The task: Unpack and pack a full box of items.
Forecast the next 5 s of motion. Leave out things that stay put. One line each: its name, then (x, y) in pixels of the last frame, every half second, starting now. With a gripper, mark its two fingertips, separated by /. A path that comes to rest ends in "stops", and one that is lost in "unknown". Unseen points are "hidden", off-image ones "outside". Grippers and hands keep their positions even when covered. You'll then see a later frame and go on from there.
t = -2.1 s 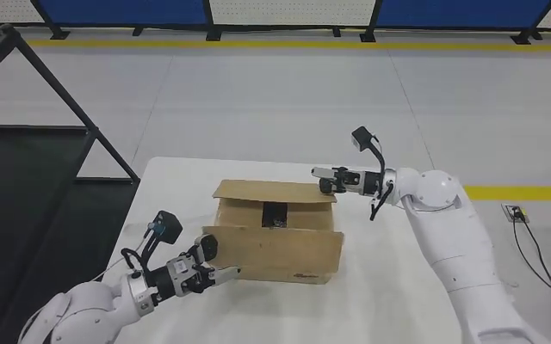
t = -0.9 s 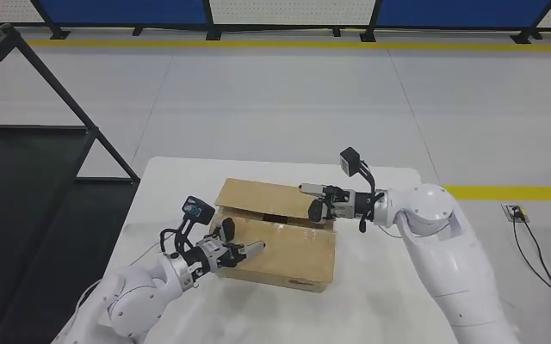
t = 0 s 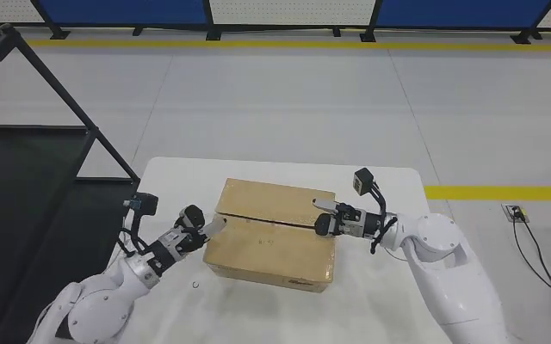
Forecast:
clear tape strip: (170, 224) (170, 224) (170, 224) (170, 224) (170, 223) (165, 213) (155, 200) (138, 192) (127, 188) (129, 184) (141, 175)
robot's left gripper: (197, 211)/(226, 222) (146, 224)/(158, 221) (163, 239)/(172, 225) (188, 241)/(191, 213) (196, 229)/(190, 198) (191, 213)/(179, 185) (180, 200)/(165, 174) (167, 189)/(153, 167) (158, 183)/(152, 165) (163, 179)/(157, 160) (173, 170)/(169, 155)
robot's right gripper: (315, 199)/(317, 224) (322, 211)/(321, 228) (322, 211)/(321, 228) (322, 211)/(321, 228) (322, 211)/(321, 228) (322, 211)/(321, 228) (322, 211)/(321, 228) (322, 211)/(321, 228) (322, 210)/(321, 227) stops

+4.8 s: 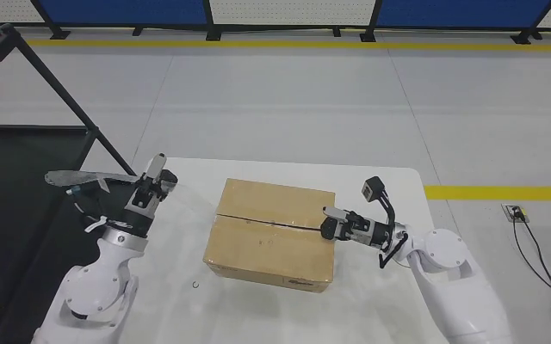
clear tape strip: (132, 179) (154, 168) (195, 177) (235, 195) (269, 221) (268, 229) stops
robot's left gripper: (167, 173)/(161, 156) (189, 168)/(192, 156) (226, 173)/(241, 174) (254, 181)/(278, 187) (270, 187)/(298, 196) (274, 182)/(303, 189) (184, 165)/(202, 166) (120, 206)/(125, 199) (138, 213)/(144, 208) (149, 217)/(156, 214) (150, 218)/(157, 216)
robot's right gripper: (325, 208)/(323, 226) (327, 207)/(324, 226) (331, 206)/(327, 225) (341, 204)/(334, 223) (355, 202)/(343, 221) (376, 213)/(356, 228) (351, 232)/(350, 225) (316, 250)/(342, 219) (294, 265)/(343, 227) (285, 265)/(334, 237) (285, 254)/(312, 234)

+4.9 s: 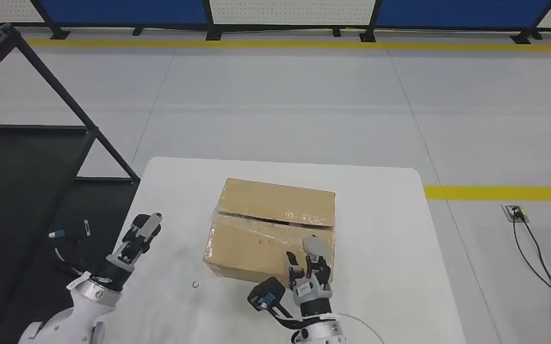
clear tape strip: (267, 230) (267, 230) (267, 230) (267, 230) (268, 230) (269, 228) (270, 223) (271, 218) (273, 216) (276, 218) (276, 219)
robot's left gripper: (150, 218)/(158, 216) (148, 217)/(155, 214) (147, 216)/(153, 212) (147, 215)/(152, 212) (148, 215)/(154, 212) (149, 214)/(156, 211) (150, 218)/(157, 214) (156, 223)/(164, 220) (161, 223)/(170, 222) (165, 221)/(176, 221) (167, 220)/(178, 219)
robot's right gripper: (286, 254)/(316, 235) (289, 249)/(309, 232) (292, 246)/(307, 231) (299, 242)/(314, 229) (313, 234)/(317, 231) (317, 227)/(318, 226) (308, 219)/(308, 219) (311, 204)/(312, 204) (325, 201)/(325, 201) (334, 212)/(334, 212) (334, 219)/(334, 219)

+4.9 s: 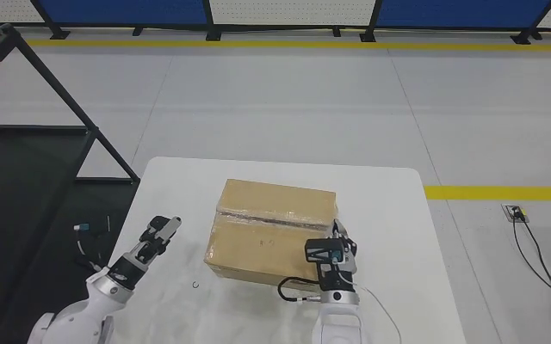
robot's left gripper: (166, 221)/(178, 220) (167, 219)/(178, 219) (167, 219)/(178, 219) (168, 219)/(179, 219) (169, 219)/(181, 220) (168, 219)/(180, 219) (154, 216)/(167, 215) (156, 206)/(173, 203) (162, 205)/(183, 203) (169, 201)/(191, 199) (170, 200)/(192, 198)
robot's right gripper: (333, 218)/(334, 218) (334, 217)/(334, 217) (334, 218)/(334, 218) (328, 220)/(348, 219) (331, 222)/(358, 223) (332, 225)/(394, 233) (315, 226)/(375, 218) (277, 207)/(321, 205) (273, 199)/(309, 204) (271, 196)/(282, 207) (277, 206)/(277, 206)

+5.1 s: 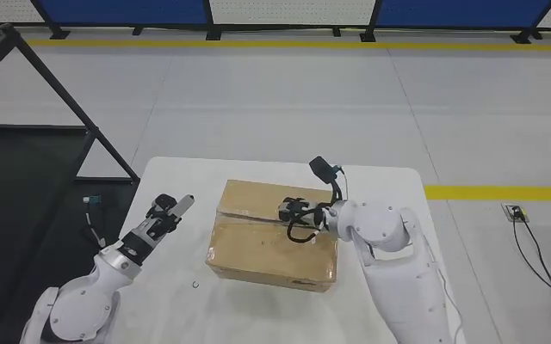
robot's left gripper: (170, 200)/(192, 198) (172, 198)/(194, 197) (167, 197)/(189, 194) (158, 198)/(178, 194) (148, 203)/(166, 198) (142, 207)/(158, 202) (149, 205)/(166, 202) (156, 201)/(175, 199) (161, 198)/(181, 197) (169, 198)/(190, 197) (173, 198)/(195, 198)
robot's right gripper: (278, 206)/(279, 206) (277, 217)/(277, 217) (266, 216)/(266, 217) (249, 216)/(249, 216) (228, 214)/(228, 214) (214, 213)/(214, 214) (224, 214)/(224, 214) (253, 218)/(253, 218) (276, 218)/(276, 219) (293, 220)/(293, 220) (316, 222)/(316, 222)

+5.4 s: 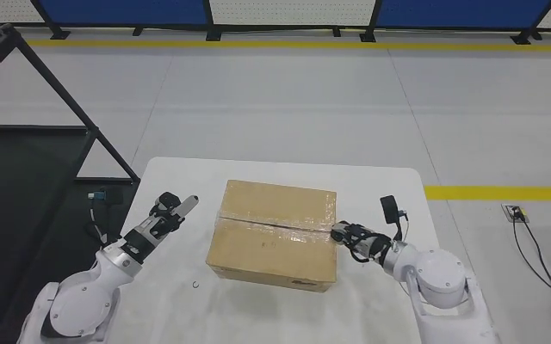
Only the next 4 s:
robot's left gripper: (174, 198)/(197, 199) (174, 199)/(198, 200) (173, 200)/(197, 201) (172, 200)/(195, 201) (164, 202)/(185, 201) (158, 201)/(178, 201) (146, 203)/(162, 201) (143, 201)/(157, 199) (130, 190)/(142, 186)
robot's right gripper: (333, 225)/(333, 225) (339, 230)/(339, 230) (334, 230)/(334, 230) (323, 214)/(323, 215) (303, 219)/(303, 219) (280, 216)/(280, 216) (254, 215)/(255, 215) (278, 185)/(278, 185) (386, 207)/(385, 210)

